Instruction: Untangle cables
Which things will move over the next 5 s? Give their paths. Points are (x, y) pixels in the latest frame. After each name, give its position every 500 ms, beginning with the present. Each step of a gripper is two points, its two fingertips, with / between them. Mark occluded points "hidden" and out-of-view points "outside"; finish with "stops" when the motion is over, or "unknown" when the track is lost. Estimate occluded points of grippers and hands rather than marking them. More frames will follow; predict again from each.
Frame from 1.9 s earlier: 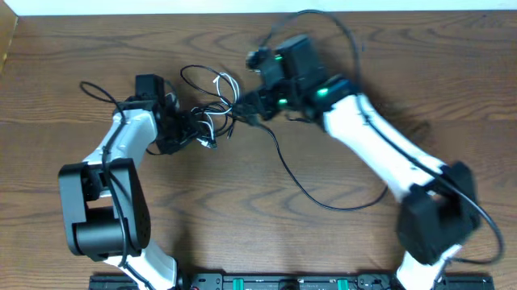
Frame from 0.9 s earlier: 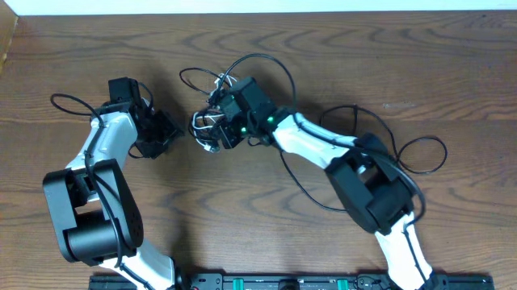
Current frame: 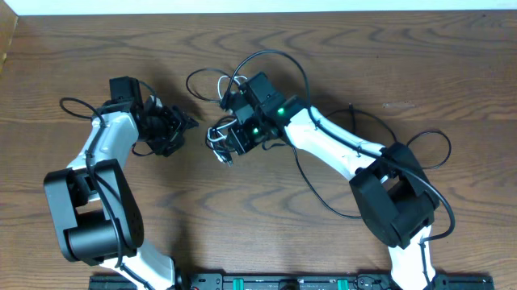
white cable: (227, 116) (226, 120) (231, 120) (233, 120) (232, 121) (243, 118) (269, 114) (279, 122) (276, 129) stops
black cable: (319, 141) (320, 145) (322, 145) (323, 145) (323, 145) (323, 141) (325, 140) (329, 142) stops
robot's left gripper: (183, 140)/(197, 123) (204, 137)/(218, 125) (207, 142)/(217, 133) (220, 139)/(230, 130) (221, 145)/(226, 142) (216, 144)/(229, 133) stops
robot's right gripper: (227, 142)/(227, 142) (225, 155)/(225, 155) (235, 145)/(235, 145) (239, 144)/(239, 144) (240, 145)/(240, 145) (271, 116)/(271, 116) (323, 93)/(323, 93) (370, 93)/(395, 91) (360, 97)/(406, 93) stops

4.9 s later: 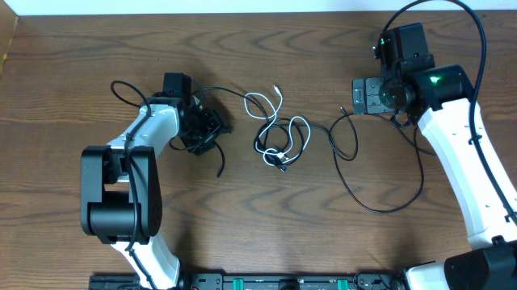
robot's left gripper: (213, 145)/(229, 131) (213, 145)/(228, 131) (206, 145)/(232, 123) (176, 146)/(206, 130) (184, 149)/(215, 134) (207, 128)/(225, 118) (239, 147)/(254, 139) (240, 149)/(255, 139) (224, 150)/(237, 137) (203, 156)/(215, 143) (203, 156)/(215, 143)
robot's right gripper: (360, 97)/(406, 93) (360, 97)/(406, 93) (360, 97)/(406, 93) (360, 97)/(405, 93) (360, 97)/(405, 93) (359, 91)/(405, 87) (331, 95)/(372, 92) (327, 98)/(363, 95) (295, 120)/(312, 110) (257, 156)/(267, 143) (260, 152)/(263, 149)

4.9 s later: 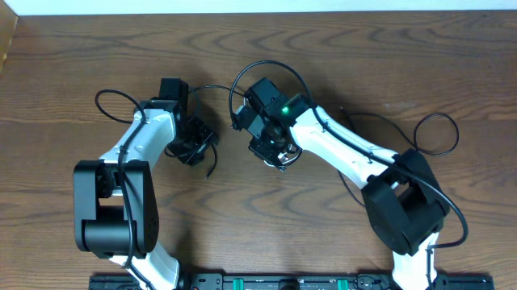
robot's left gripper: (203, 156)/(215, 143) (203, 156)/(215, 143) (203, 156)/(215, 143) (203, 156)/(215, 143) (212, 158)/(224, 144) (223, 151)/(234, 137) (208, 149)/(218, 135) (196, 150)/(206, 135) (190, 157)/(209, 129) stops
robot's right gripper: (259, 151)/(262, 147) (262, 156)/(265, 151) (261, 157)/(266, 150) (268, 159)/(268, 159) (265, 146)/(265, 146) (277, 141)/(278, 141) (257, 168)/(261, 163) (258, 166)/(261, 159) (258, 168)/(263, 158) (258, 169)/(264, 158) (257, 172)/(261, 161)

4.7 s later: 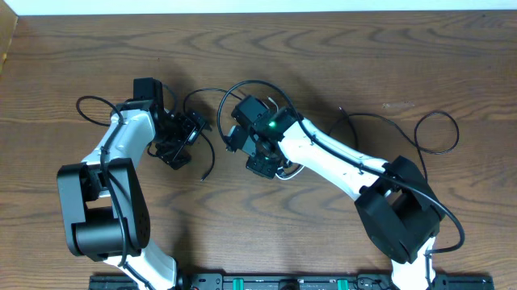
white cable: (274, 140) (273, 140) (272, 139) (274, 140) (285, 136) (293, 136) (299, 138) (313, 139) (318, 139) (286, 149) (284, 138)
black cable: (327, 145) (327, 145) (327, 145) (328, 145) (331, 146) (333, 147) (336, 149) (341, 150) (345, 149) (338, 153) (338, 153)
robot's right gripper: (258, 170)/(264, 159) (259, 170)/(262, 163) (263, 164)/(263, 164) (260, 158)/(260, 158) (274, 144)/(274, 144) (285, 136)/(285, 136) (295, 133)/(295, 133) (328, 130)/(328, 130) (327, 128)/(327, 128) (283, 144)/(283, 144) (279, 133)/(279, 133)

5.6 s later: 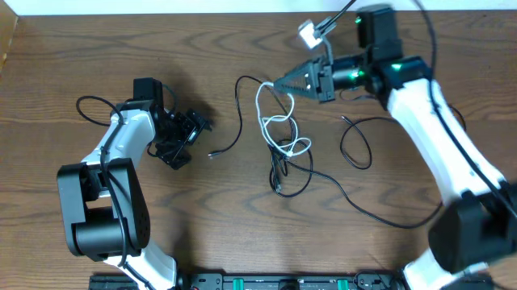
white cable: (280, 125) (289, 107) (286, 157) (285, 159) (285, 159) (285, 159) (285, 159) (286, 161) (286, 164) (283, 169) (285, 161)
robot's right gripper: (276, 85)/(276, 85) (305, 33)/(305, 33) outside (311, 76)/(332, 66) (242, 140)/(254, 133) (254, 166)/(266, 151) (266, 184)/(274, 168) (275, 183)/(280, 174) (272, 184)/(272, 184) (254, 186)/(254, 186) (248, 149)/(248, 149)

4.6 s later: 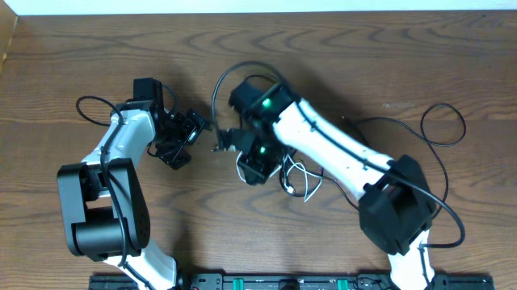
white cable: (282, 170) (286, 159) (301, 160) (309, 162) (309, 162) (309, 162) (309, 161) (296, 131) (286, 87) (329, 64) (365, 48)
robot's right gripper: (250, 181)/(250, 181) (246, 138)/(246, 138) (296, 68)/(296, 68) (348, 82)/(371, 69) (323, 130)/(356, 125) (293, 161)/(317, 148) (293, 177)/(297, 173) (289, 149)/(289, 149) (294, 97)/(294, 97) (340, 80)/(340, 80) (405, 65)/(405, 65)

